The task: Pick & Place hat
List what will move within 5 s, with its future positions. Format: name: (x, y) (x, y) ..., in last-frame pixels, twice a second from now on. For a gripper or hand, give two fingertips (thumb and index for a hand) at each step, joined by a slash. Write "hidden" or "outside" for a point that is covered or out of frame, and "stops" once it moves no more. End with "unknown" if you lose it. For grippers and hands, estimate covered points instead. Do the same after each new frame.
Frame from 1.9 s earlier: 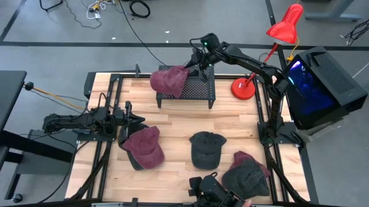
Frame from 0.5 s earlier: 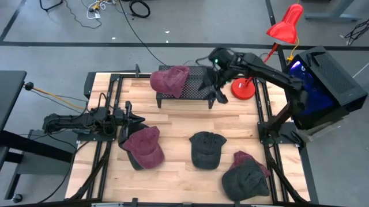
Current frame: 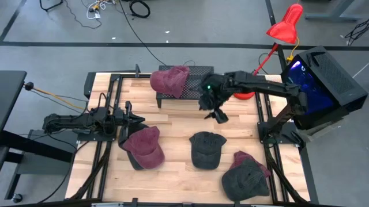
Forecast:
robot's right gripper: (205, 120)/(200, 112) (209, 134)/(206, 126) (215, 136)/(213, 128) (212, 137)/(211, 129) (211, 137)/(210, 129) (212, 138)/(212, 131) (211, 136)/(212, 132) (211, 134)/(211, 133) (212, 135)/(212, 135) (211, 133)/(211, 132) (208, 129)/(208, 129)

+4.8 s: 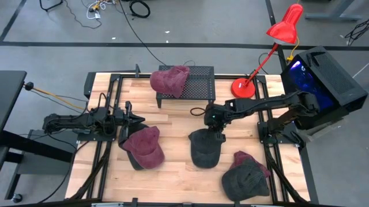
dark grey cap: (206, 147) (205, 140) (201, 130) (203, 121) (207, 113) (211, 105) (214, 97) (212, 90) (208, 85) (205, 82) (205, 80)
human hand: outside outside outside outside outside outside outside (265, 198)/(246, 204) (264, 194)/(244, 197) (259, 186)/(241, 187) (262, 181)/(245, 182)
robot's right gripper: (209, 130)/(209, 130) (208, 128)/(208, 127) (210, 123)/(210, 122) (212, 114)/(212, 114) (216, 101)/(216, 100) (218, 91)/(218, 90) (220, 83)/(220, 83) (214, 74)/(214, 74) (208, 67)/(208, 66) stops

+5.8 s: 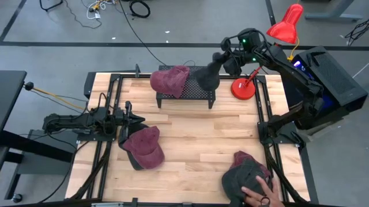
human hand: (273, 178)/(257, 177) (265, 174)/(250, 174) (260, 171)/(247, 171) (270, 171)/(258, 171) (280, 172)/(268, 169) (275, 172)/(263, 172) (273, 172)/(260, 172) (260, 170)/(246, 170) (253, 167)/(238, 168) (248, 165)/(234, 166) (249, 166)/(235, 167)
robot's right gripper: (215, 61)/(215, 61) (214, 64)/(214, 64) (210, 61)/(210, 60) (216, 56)/(216, 56) (224, 56)/(223, 56) (224, 60)/(224, 60) (221, 63)/(221, 62) (212, 64)/(212, 64) (207, 65)/(207, 65) stops

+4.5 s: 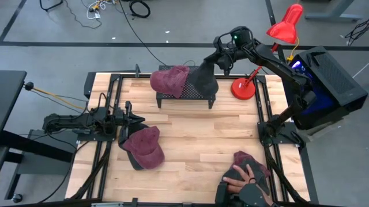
human hand: (248, 165)/(234, 166) (249, 166)/(235, 167) (249, 165)/(235, 165) (249, 164)/(235, 164) (248, 163)/(234, 162) (252, 178)/(238, 179) outside outside outside outside outside
robot's right gripper: (205, 62)/(205, 61) (206, 63)/(205, 63) (204, 62)/(204, 62) (204, 62)/(204, 61) (203, 60)/(202, 56) (203, 58)/(202, 54) (214, 60)/(216, 56) (221, 78)/(222, 75) (228, 91)/(228, 90) (225, 99)/(225, 99) (225, 96)/(225, 96)

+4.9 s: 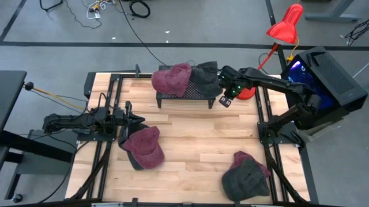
robot's right gripper: (226, 97)/(226, 97) (222, 93)/(222, 93) (224, 93)/(224, 93) (221, 89)/(221, 89) (206, 71)/(206, 71) (199, 64)/(199, 64) (200, 64)/(202, 63) (199, 68)/(203, 64) (199, 72)/(202, 67) (198, 74)/(202, 67) (197, 76)/(202, 68)

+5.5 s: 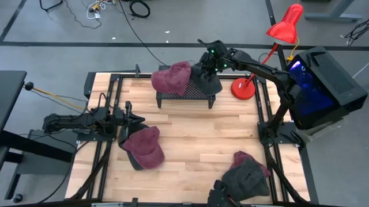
dark grey cap: (206, 78) (206, 78) (206, 78) (206, 79) (206, 80) (206, 82) (207, 82) (209, 83) (209, 85) (210, 89) (211, 86)
human hand: outside outside outside outside outside outside (249, 200)/(238, 200) (246, 191)/(235, 196) (242, 184)/(225, 190) (239, 187)/(223, 192) (244, 187)/(226, 190)
robot's right gripper: (198, 76)/(201, 70) (199, 75)/(201, 72) (201, 74)/(201, 74) (201, 76)/(201, 76) (200, 79)/(200, 79) (199, 83)/(199, 83) (200, 83)/(200, 83) (205, 86)/(205, 86) (203, 86)/(203, 86) (204, 95)/(204, 95) (206, 90)/(206, 90)

